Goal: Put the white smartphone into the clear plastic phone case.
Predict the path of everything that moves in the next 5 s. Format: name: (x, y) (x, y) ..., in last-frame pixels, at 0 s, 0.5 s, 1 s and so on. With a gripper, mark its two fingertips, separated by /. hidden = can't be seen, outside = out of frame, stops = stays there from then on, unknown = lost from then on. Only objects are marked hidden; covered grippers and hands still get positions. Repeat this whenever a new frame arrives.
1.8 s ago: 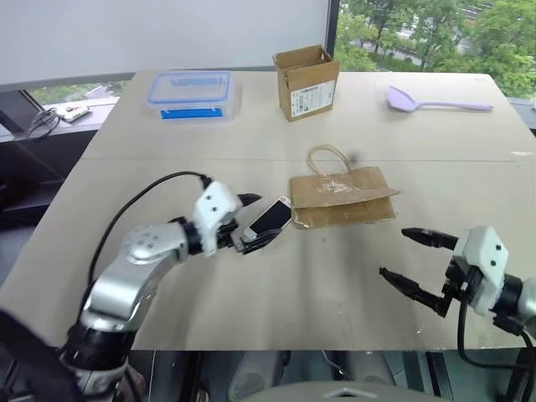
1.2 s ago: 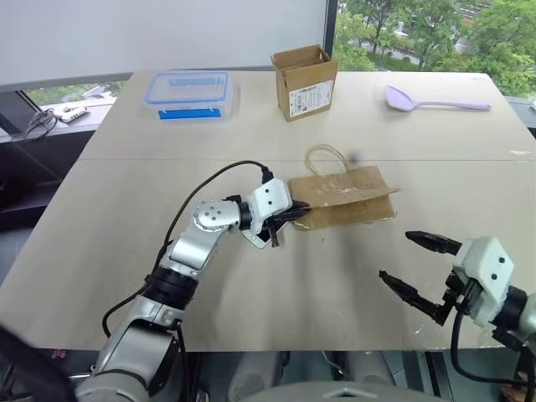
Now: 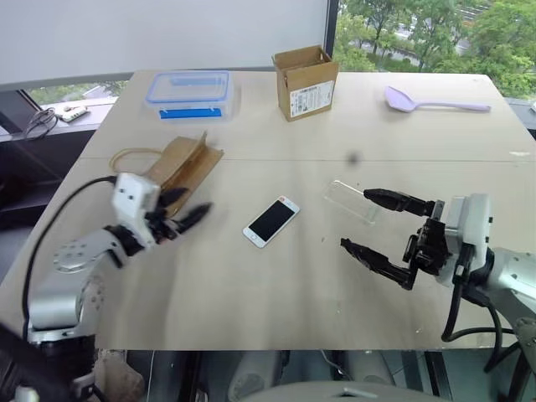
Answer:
brown paper bag: (175, 176) (175, 176) (175, 176) (175, 176) (175, 176) (175, 176) (175, 176) (175, 176) (175, 176) (163, 178) (163, 178)
white smartphone: (271, 221) (272, 220) (273, 219) (281, 223) (318, 244) (336, 255) (338, 254) (332, 227) (317, 156) (327, 143) (340, 167)
left gripper: (188, 189)/(211, 204) (246, 211)/(267, 232) (259, 219)/(278, 237) (266, 221)/(283, 239) (306, 231)/(309, 259) (327, 237)/(320, 268) (330, 234)/(322, 266) (317, 215)/(323, 245) (302, 157)/(322, 173) (307, 148)/(331, 165) (299, 164)/(320, 179)
right gripper: (363, 193)/(341, 241) (379, 220)/(357, 266) (386, 229)/(363, 273) (384, 228)/(361, 272) (371, 236)/(353, 279) (357, 239)/(346, 280) (353, 237)/(344, 277) (362, 217)/(341, 242) (353, 174)/(328, 173) (333, 149)/(325, 147) (343, 169)/(336, 170)

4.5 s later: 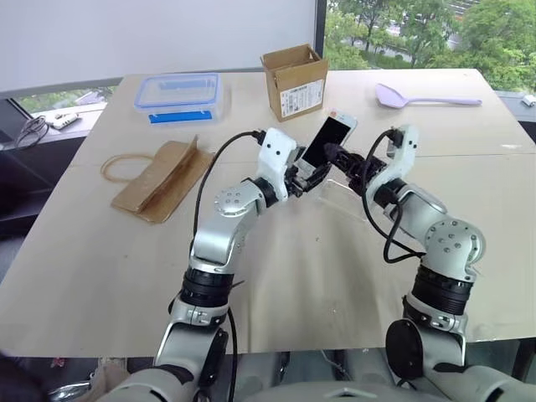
white smartphone: (327, 143) (340, 167) (354, 190) (337, 226) (329, 221) (321, 203) (322, 195) (345, 203) (392, 221) (422, 236) (419, 236)
clear plastic phone case: (353, 203) (353, 203) (353, 203) (353, 203) (353, 203) (353, 203) hidden hidden hidden (353, 208) (349, 214)
left gripper: (307, 148)/(331, 165) (299, 164)/(320, 179) (291, 179)/(308, 193) (314, 193)/(328, 209) (319, 188)/(329, 197) (309, 174)/(317, 178) (309, 170)/(316, 173) (322, 177)/(327, 184) (339, 193)/(339, 211) (344, 208)/(344, 223) (337, 207)/(339, 211)
right gripper: (333, 149)/(325, 147) (343, 169)/(336, 170) (353, 189)/(348, 194) (338, 221)/(329, 231) (334, 216)/(323, 238) (336, 197)/(318, 222) (333, 189)/(310, 214) (352, 196)/(324, 222) (401, 214)/(371, 238) (433, 228)/(400, 252) (432, 229)/(398, 253)

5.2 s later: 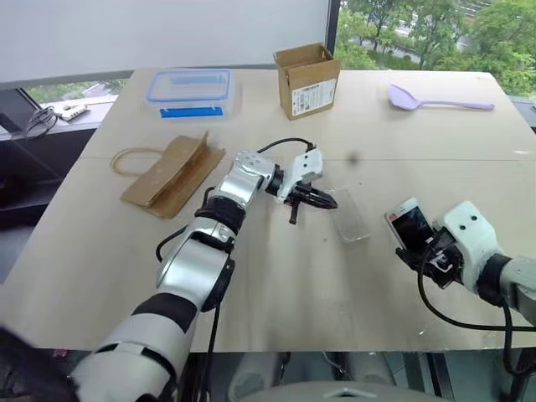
brown paper bag: (173, 175) (173, 175) (173, 175) (173, 175) (173, 175) (166, 176) (166, 176) (166, 176) (166, 176) (185, 177) (189, 172)
white smartphone: (417, 234) (416, 234) (416, 232) (414, 234) (414, 237) (410, 224) (407, 228) (401, 229) (405, 252) (408, 255) (399, 239)
clear plastic phone case: (348, 215) (348, 215) (348, 215) (351, 214) (346, 213) (305, 224) (296, 256) (296, 256) (297, 256) (311, 256) (322, 219)
left gripper: (336, 203)/(338, 207) (335, 201)/(337, 214) (335, 209)/(333, 224) (343, 214)/(340, 224) (340, 216)/(341, 220) (298, 203)/(301, 207) (296, 235)/(296, 240) (293, 226)/(290, 248) (301, 261)/(301, 289) (315, 268)/(314, 273) (323, 226)/(322, 231)
right gripper: (430, 227)/(396, 250) (429, 227)/(395, 250) (429, 225)/(395, 249) (426, 228)/(394, 252) (425, 230)/(393, 254) (424, 218)/(386, 238) (421, 222)/(384, 243) (415, 223)/(379, 245) (419, 247)/(388, 272) (421, 249)/(392, 276) (413, 230)/(382, 258)

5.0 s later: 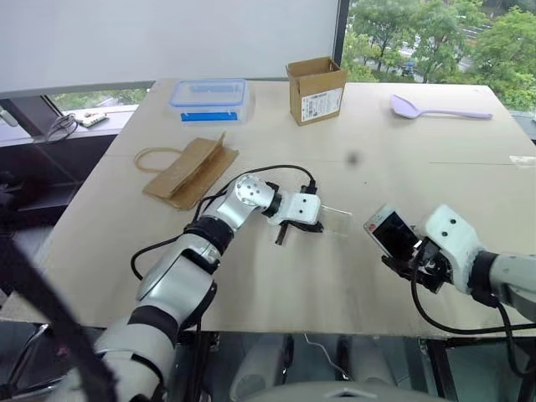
brown paper bag: (189, 172) (178, 175) stops
white smartphone: (399, 239) (388, 225) (372, 220) (363, 226) (363, 223) (364, 221) (360, 226) (355, 232) (351, 237) (350, 242) (353, 245)
clear plastic phone case: (322, 219) (340, 234) (337, 244) (337, 240) (337, 240) (337, 240) (337, 240) (337, 240) (337, 241) (337, 245) (338, 247)
left gripper: (323, 226)/(322, 231) (340, 244)/(340, 249) (345, 232)/(344, 264) (277, 218)/(287, 243) (276, 221)/(288, 245) (276, 225)/(289, 249) (276, 223)/(288, 248) (276, 221)/(288, 247) (277, 220)/(288, 247) (277, 223)/(288, 250) (278, 228)/(289, 255)
right gripper: (413, 230)/(382, 258) (399, 219)/(375, 245) (378, 209)/(363, 240) (356, 217)/(346, 250) (359, 203)/(351, 235) (363, 208)/(356, 239) (359, 213)/(353, 243) (355, 219)/(350, 248) (351, 224)/(346, 253) (350, 229)/(345, 258) (353, 231)/(348, 260)

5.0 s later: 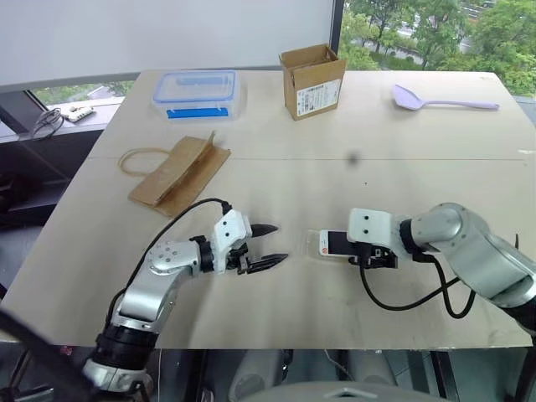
white smartphone: (353, 245) (347, 252) (350, 243) (351, 230) (346, 236) (339, 241) (339, 243) (337, 244) (339, 238) (342, 234) (345, 229)
clear plastic phone case: (338, 247) (336, 249) (334, 246) (331, 240) (332, 242) (330, 243) (330, 243) (329, 243) (331, 240) (335, 235) (338, 230)
left gripper: (278, 228)/(289, 255) (278, 231)/(288, 258) (279, 229)/(290, 255) (281, 225)/(293, 250) (283, 225)/(295, 251) (285, 224)/(296, 250) (284, 225)/(296, 250) (285, 221)/(296, 246) stops
right gripper: (353, 231)/(348, 260) (347, 238)/(343, 268) (350, 230)/(345, 258) (351, 216)/(347, 246) (348, 222)/(341, 251) (343, 227)/(331, 256) (340, 221)/(324, 254) (346, 226)/(334, 266) (345, 225)/(335, 263) (339, 218)/(328, 254) (333, 212)/(322, 245)

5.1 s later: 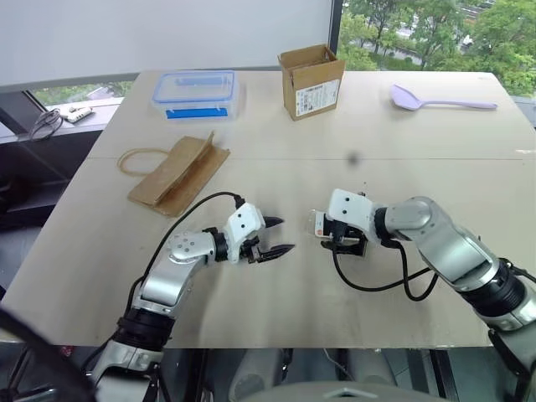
white smartphone: (346, 228) (346, 227) (346, 227) (346, 227) (347, 226) (348, 226) (344, 225) (334, 228) (330, 229) stops
clear plastic phone case: (339, 229) (338, 229) (338, 229) (338, 229) (338, 229) (338, 229) (332, 229) (327, 232) (323, 234) stops
left gripper: (284, 220)/(295, 245) (284, 222)/(296, 247) (286, 222)/(296, 247) (285, 223)/(296, 248) (287, 218)/(299, 243) (289, 214)/(301, 238) (292, 217)/(305, 241) (294, 219)/(307, 243) (298, 221)/(310, 245) stops
right gripper: (332, 210)/(321, 244) (328, 209)/(316, 234) (326, 218)/(322, 223) (325, 219)/(322, 224) (344, 207)/(342, 212) (363, 195)/(361, 199) (380, 208)/(379, 212) (368, 223)/(366, 226) (362, 224)/(360, 227) (358, 212)/(356, 215) (353, 216)/(352, 219)

